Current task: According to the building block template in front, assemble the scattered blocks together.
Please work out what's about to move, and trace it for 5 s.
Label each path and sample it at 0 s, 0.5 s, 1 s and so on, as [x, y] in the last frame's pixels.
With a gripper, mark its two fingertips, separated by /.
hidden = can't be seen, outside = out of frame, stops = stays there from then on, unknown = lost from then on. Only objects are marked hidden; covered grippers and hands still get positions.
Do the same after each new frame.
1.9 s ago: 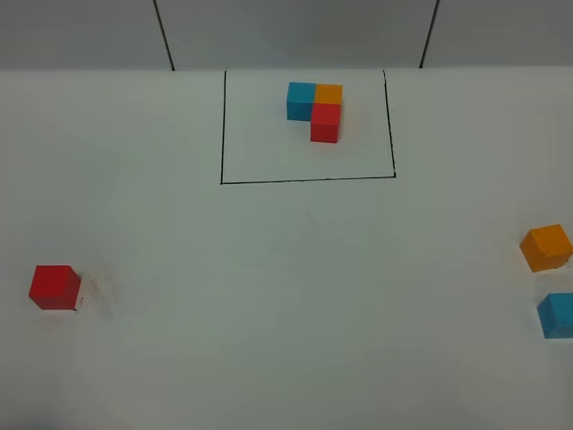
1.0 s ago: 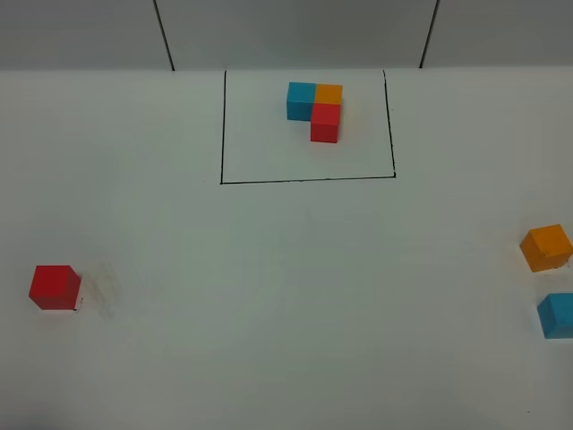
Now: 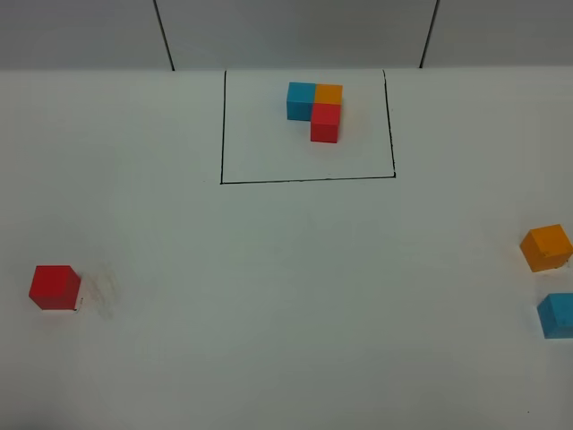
left gripper: outside outside outside outside outside outside [16, 279]/[16, 260] [36, 286]/[34, 258] [55, 288]/[53, 256] [70, 281]/[72, 254] [86, 274]/[92, 252]

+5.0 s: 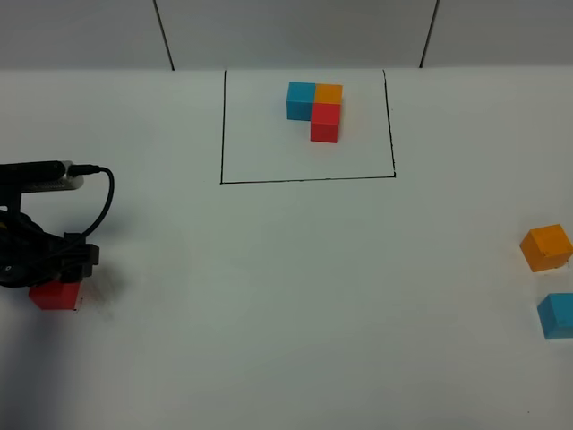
red cube: [55, 288] [55, 288] [58, 289] [51, 286] [50, 266] [70, 254] [80, 254] [134, 229] [227, 215] [277, 234] [293, 262]
left gripper: [87, 273]/[93, 252] [87, 277]/[94, 256] [80, 281]/[94, 261] [70, 281]/[86, 262] [63, 281]/[67, 249] [78, 270]/[67, 234] [86, 271]/[78, 231] [142, 245]/[133, 204] [236, 230]/[229, 192] [286, 248]/[280, 214] [302, 274]/[296, 243]

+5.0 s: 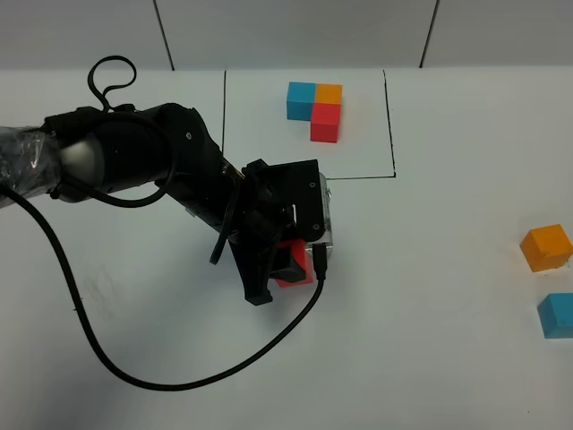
red cube: [293, 262] [296, 270] [299, 277] [301, 279] stops
left gripper: [302, 274]/[296, 243] [306, 282]/[300, 250] [310, 289]/[304, 255] [313, 293]/[305, 255] [315, 297]/[306, 254] [318, 287]/[308, 250] [321, 277]/[310, 245] [324, 266]/[311, 240] [316, 251]/[318, 217] [330, 187]/[328, 168] [293, 149]/[290, 138]

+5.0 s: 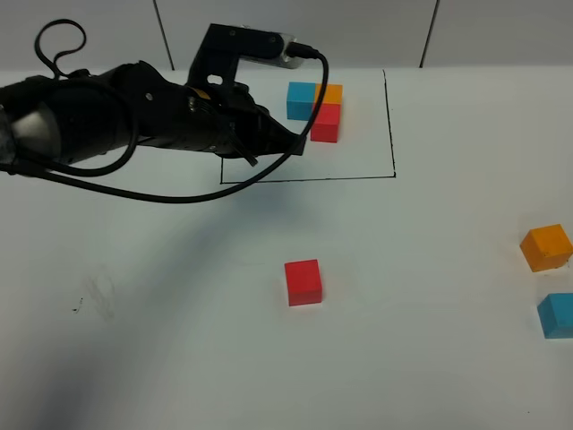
left gripper: [301, 150]/[297, 139] [204, 140]/[201, 129] [82, 201]/[81, 186] [14, 235]/[13, 218] outside outside outside outside outside outside outside

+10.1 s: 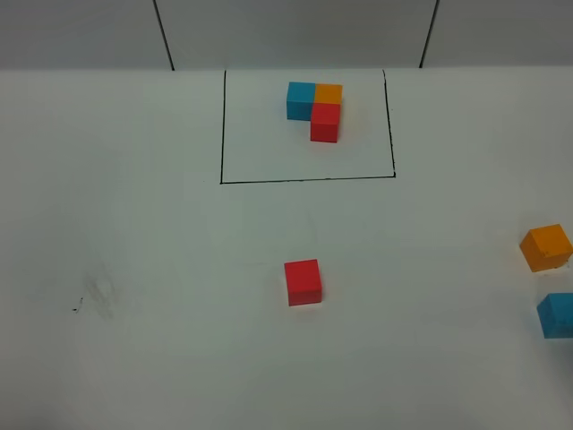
orange cube: [547, 248] [547, 248] [547, 248] [547, 248] [547, 248] [543, 249] [539, 249] [538, 249] [533, 246] [511, 207] [443, 164]
right gripper: outside [543, 258]/[521, 234] [530, 257]/[512, 236] [520, 267]/[505, 244] [517, 275]/[503, 253] [507, 266]/[517, 240] [501, 261]/[523, 233] [499, 261]/[521, 234] [495, 258]/[517, 230] [479, 231]/[494, 204] [421, 206]/[425, 175]

